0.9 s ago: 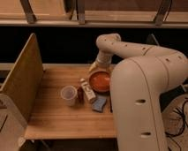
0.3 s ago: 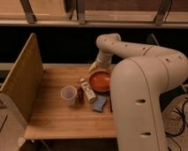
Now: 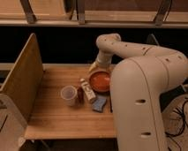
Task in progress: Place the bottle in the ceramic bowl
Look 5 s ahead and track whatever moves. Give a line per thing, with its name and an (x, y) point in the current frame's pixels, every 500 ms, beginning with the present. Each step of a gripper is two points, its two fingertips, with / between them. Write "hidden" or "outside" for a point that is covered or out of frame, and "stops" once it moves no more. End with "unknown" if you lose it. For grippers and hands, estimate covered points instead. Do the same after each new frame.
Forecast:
robot's right gripper: (90, 75)/(107, 76) (90, 75)/(107, 76) (90, 75)/(107, 76) (87, 78)/(105, 79) (86, 86)/(104, 86) (82, 88)/(100, 87) (79, 91)/(97, 90) (78, 95)/(96, 94) (78, 96)/(95, 95) (77, 96)/(94, 93) (79, 95)/(96, 93)

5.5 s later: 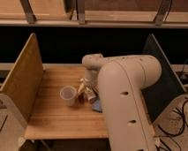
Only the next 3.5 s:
robot's right gripper: (79, 97)/(96, 96) (80, 98)/(97, 96) (85, 97)/(92, 97) (86, 95)/(87, 95) (82, 86)/(83, 86) (93, 80)/(94, 79) (100, 78)/(103, 78) (94, 79)/(108, 78)

